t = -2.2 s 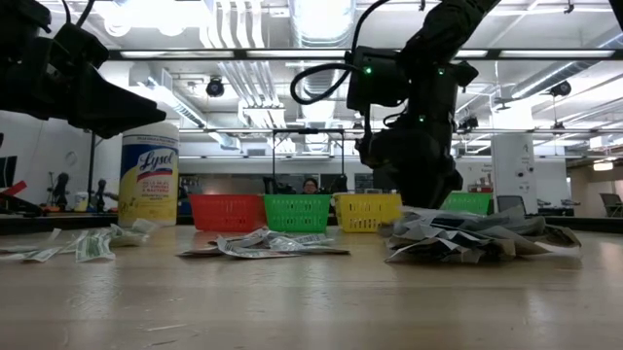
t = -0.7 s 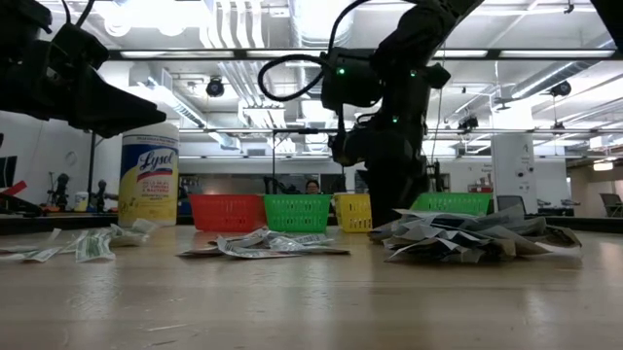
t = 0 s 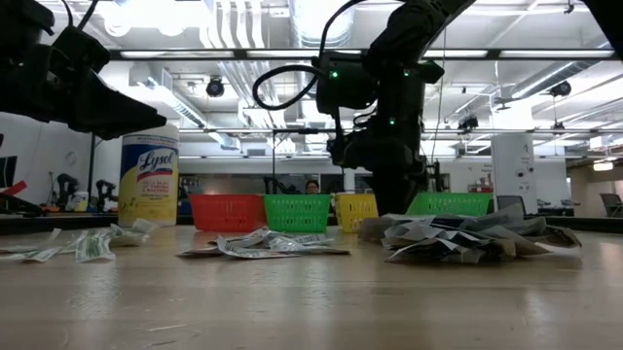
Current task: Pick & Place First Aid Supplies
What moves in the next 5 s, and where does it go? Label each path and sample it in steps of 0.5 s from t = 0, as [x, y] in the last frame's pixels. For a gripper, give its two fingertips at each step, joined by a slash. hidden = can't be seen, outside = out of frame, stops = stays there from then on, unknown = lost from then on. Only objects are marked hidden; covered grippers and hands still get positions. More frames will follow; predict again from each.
white first aid packet: [401, 221] [421, 211] [397, 154] [335, 67] [279, 67] [304, 130] [347, 173] [364, 197] [362, 206] hidden hidden
robot's right gripper: [389, 243]/[389, 243] [419, 217]/[419, 217] [386, 185]/[386, 185] [326, 20]/[326, 21] [245, 50]/[245, 50] [288, 141]/[288, 141] [349, 169]/[349, 169] [355, 197]/[355, 197] [353, 203]/[353, 203] [350, 192]/[353, 193] [373, 173]/[370, 179]

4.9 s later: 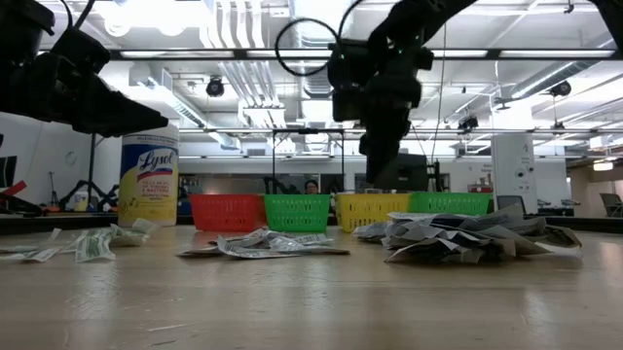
white first aid packet: [375, 230] [375, 230] [375, 230] [375, 233] [375, 236] [371, 227] [367, 215] [365, 134] [363, 117] [362, 143] [361, 168]
robot's right gripper: [370, 173]/[369, 180] [375, 182]/[369, 187] [380, 204]/[372, 208] [375, 211]/[369, 214] [380, 240]/[375, 243] [376, 244]/[376, 244] [363, 217]/[363, 217] [355, 148]/[355, 148] [373, 26]/[373, 26] [355, 86]/[355, 86] [357, 166]/[357, 166]

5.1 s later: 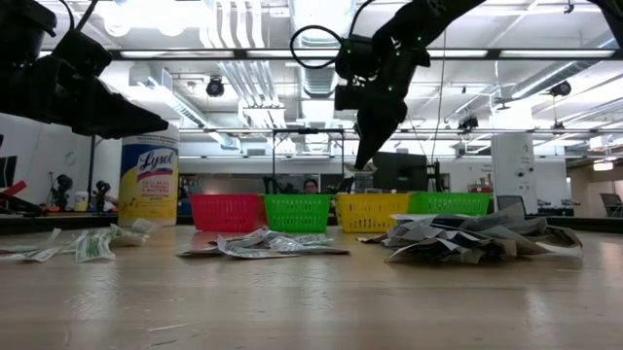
white first aid packet: [361, 173] [370, 196] [370, 198] [373, 202] hidden hidden hidden hidden hidden hidden hidden
white first aid packet: [428, 227] [428, 227] [428, 227] [428, 227] [428, 227] [428, 227] [428, 227] [428, 227] [426, 225] [422, 224] [416, 224]
robot's right gripper: [357, 168]/[357, 168] [362, 205]/[362, 205] [363, 208]/[363, 208] [366, 200]/[364, 201] [376, 131]/[370, 142] [429, 111]/[415, 128] [547, 153]/[523, 171] [616, 229]/[573, 238] [598, 236]/[557, 238] [585, 237]/[544, 240] [582, 266]/[547, 262]

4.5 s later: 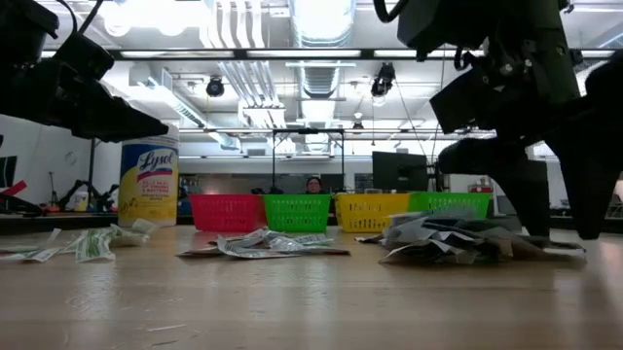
white first aid packet: [422, 224] [416, 224] [411, 224] stops
robot's right gripper: [585, 237]/[544, 240] [582, 266]/[547, 262] [579, 228]/[554, 226] [533, 188]/[515, 191] [498, 186]/[480, 188] [461, 170]/[453, 179] [445, 185]/[447, 195] [445, 213]/[448, 221] [438, 219]/[444, 229] [432, 216]/[438, 226] [433, 216]/[438, 225]

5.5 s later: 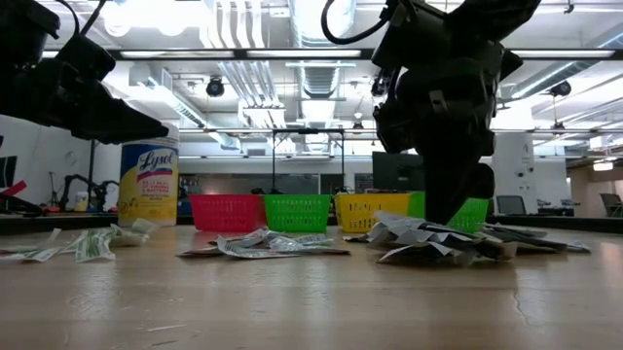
white first aid packet: [408, 225] [404, 225] [407, 221] [401, 196] [382, 145] [370, 97] [370, 128] [371, 164] [367, 181] [364, 191] hidden
robot's right gripper: [430, 220]/[433, 225] [422, 229]/[422, 229] [425, 220]/[425, 220] [418, 187]/[418, 187] [392, 129]/[392, 129] [382, 89]/[382, 89] [384, 106]/[384, 106] [381, 155]/[381, 155] [374, 179]/[374, 179] [366, 183]/[366, 183] [370, 188]/[372, 190]

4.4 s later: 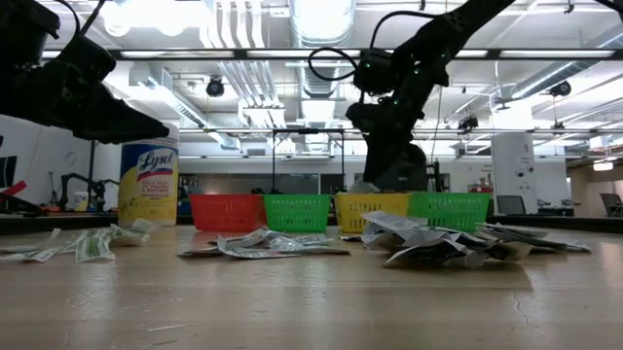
robot's right gripper: [365, 182]/[365, 182] [370, 188]/[372, 189] [372, 159]/[376, 163] [414, 90]/[414, 100] [541, 63]/[531, 78] [570, 154]/[559, 163] [572, 196]/[549, 204] [562, 194]/[522, 201] [617, 220]/[563, 224] [608, 243]/[556, 241] [605, 245]/[552, 239]

